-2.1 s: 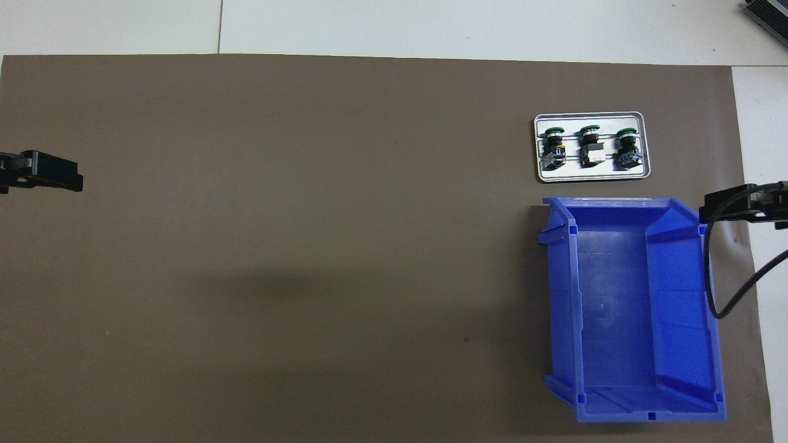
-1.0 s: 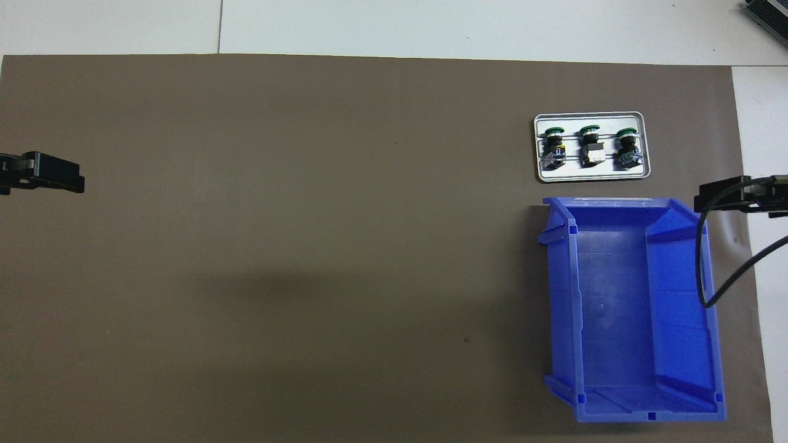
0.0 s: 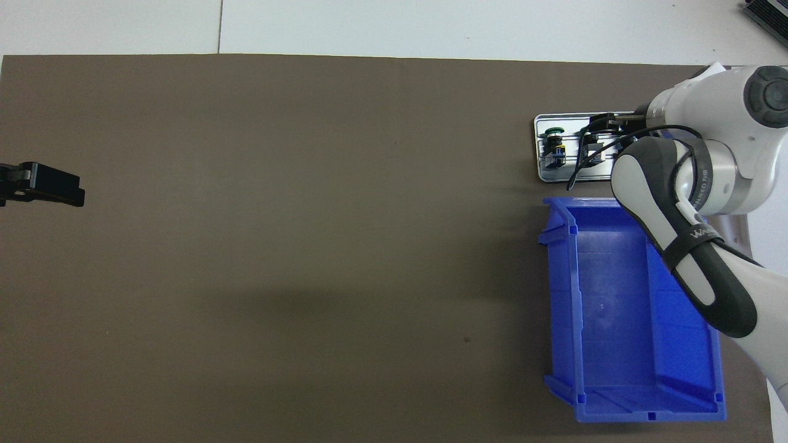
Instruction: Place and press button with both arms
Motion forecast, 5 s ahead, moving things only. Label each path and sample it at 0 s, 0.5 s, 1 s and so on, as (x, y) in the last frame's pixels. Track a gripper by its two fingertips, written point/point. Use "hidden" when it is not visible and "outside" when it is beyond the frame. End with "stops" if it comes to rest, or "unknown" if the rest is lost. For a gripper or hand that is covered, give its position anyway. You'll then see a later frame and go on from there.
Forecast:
green push button: (591, 145) (591, 145) (594, 139) (606, 120) (593, 112) (555, 123) hidden (324, 242) (322, 249) stops
robot's left gripper: (80, 198)/(7, 199) (94, 204)/(23, 204) (79, 204)/(8, 206) stops
robot's right gripper: (636, 133)/(592, 130) (614, 140)/(580, 139) (601, 149)/(580, 149) (620, 124)/(600, 121) (587, 127)/(572, 109) (429, 191)/(426, 169) (363, 240)/(364, 220) (323, 250)/(325, 231) (318, 267)/(320, 244) (328, 265)/(325, 220) (437, 219)/(410, 175)

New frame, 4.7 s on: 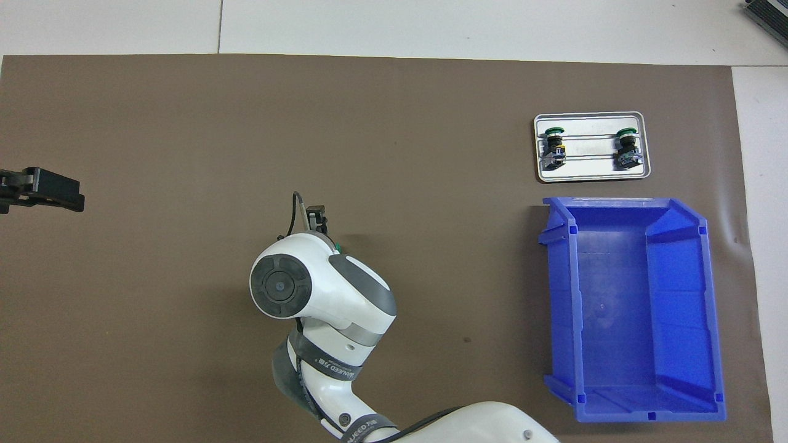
robot's left gripper: (79, 204)/(9, 206) (79, 204)/(9, 206) (79, 204)/(9, 206) (89, 204)/(19, 205) (169, 217)/(109, 198) (211, 258)/(182, 205) (251, 272)/(239, 213) (292, 269)/(282, 217) (313, 273)/(305, 225) (329, 272)/(320, 229) (334, 273)/(325, 233)
robot's right gripper: (351, 247)/(343, 201) (477, 205)/(441, 167) (634, 167)/(580, 148) (733, 182)/(667, 173) outside/(712, 211) (778, 222)/(704, 217) (780, 219)/(706, 216) (770, 220)/(698, 216) (762, 219)/(690, 217) stops

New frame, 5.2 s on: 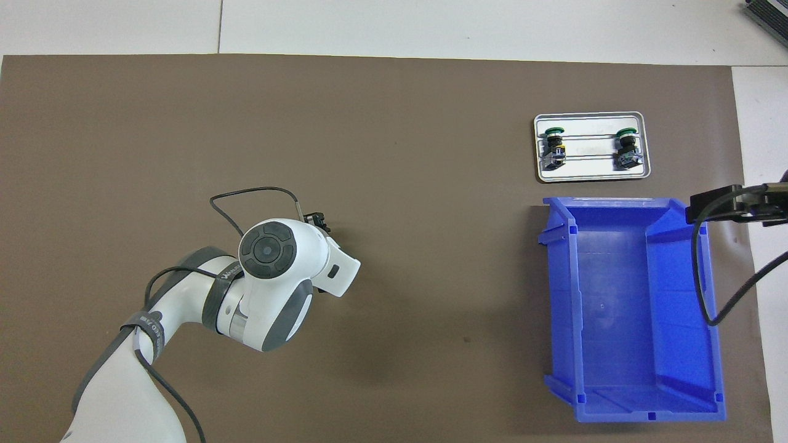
green push button: hidden hidden hidden hidden hidden (308, 215) (304, 223) (298, 235) (300, 250) (315, 250) (345, 259)
robot's left gripper: (335, 274)/(327, 234) (338, 277)/(329, 238) (337, 273)/(331, 245) (335, 261)/(331, 244) (324, 237)/(319, 220) (322, 228)/(316, 212) (316, 225)/(311, 208) (288, 236)/(284, 218) (312, 261)/(308, 243) (337, 260)/(333, 241) (357, 269)/(352, 251)

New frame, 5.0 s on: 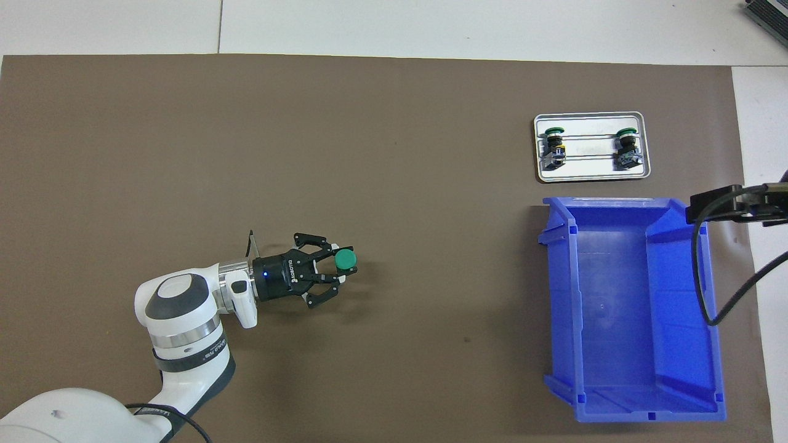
robot's left gripper: (357, 270)/(353, 252) (360, 274)/(356, 255) (359, 286)/(350, 245) (360, 273)/(350, 231) (354, 210)/(341, 172) (356, 210)/(324, 182) (365, 262)/(335, 254) (348, 274)/(348, 274) (352, 271)/(352, 270) (350, 267)/(349, 267) (350, 266)/(347, 265)

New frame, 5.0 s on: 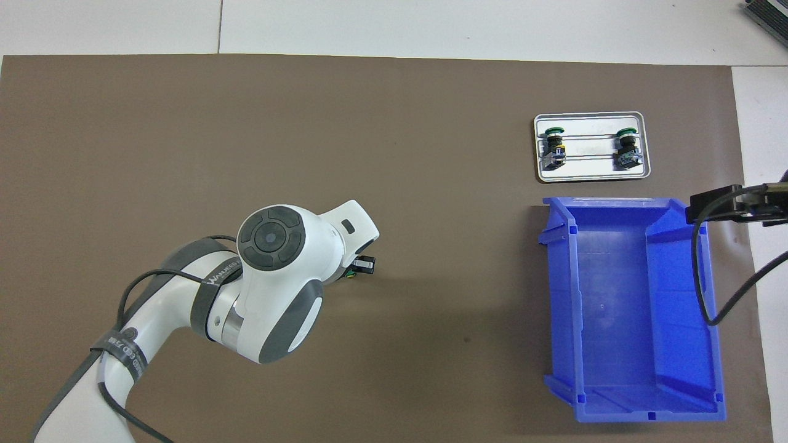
green push button: (347, 266) (347, 266) (347, 266) (347, 266) hidden hidden hidden hidden hidden (536, 186) (633, 208)
robot's left gripper: (349, 265)/(347, 265) (253, 201)/(239, 201) (124, 191)/(99, 189) (104, 193)/(59, 190) (96, 184)/(27, 177) (103, 170)/(35, 165) (100, 169)/(32, 166) (38, 174)/outside (65, 174)/outside (71, 178)/(2, 175) (73, 195)/(6, 192)
robot's right gripper: (762, 219)/(690, 217) (762, 219)/(690, 217) (762, 219)/(690, 217) (660, 209)/(593, 204) (457, 232)/(403, 217) (382, 257)/(334, 245) (371, 267)/(327, 258) (361, 263)/(340, 259) (398, 228)/(380, 224) (562, 175)/(541, 171) (636, 209)/(617, 207)

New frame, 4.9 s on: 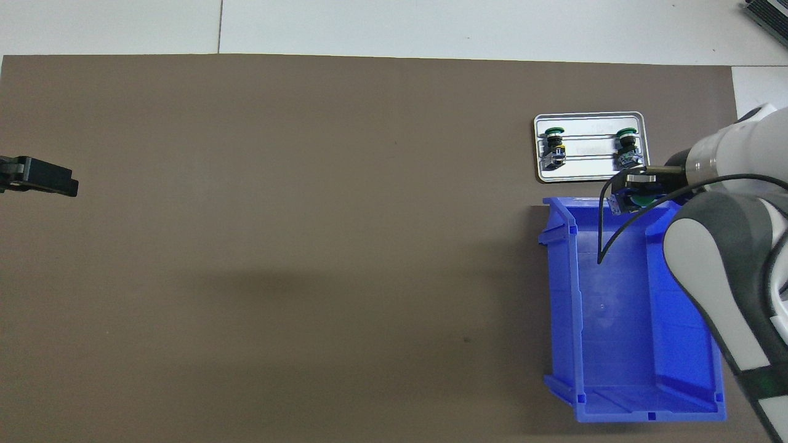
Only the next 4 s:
green push button: (635, 199) (627, 232) (613, 247) (607, 250) stops
robot's left gripper: (73, 188)/(5, 185) (66, 208)/outside (65, 209)/outside (68, 204)/outside (68, 197)/outside (60, 196)/outside (68, 177)/outside (95, 179)/(28, 172) (100, 178)/(31, 175)
robot's right gripper: (640, 194)/(620, 192) (630, 238)/(612, 236) (620, 247)/(602, 245) (654, 234)/(607, 227) (738, 219)/(678, 208) outside/(763, 210) outside/(749, 227) outside/(730, 225) outside/(723, 225)

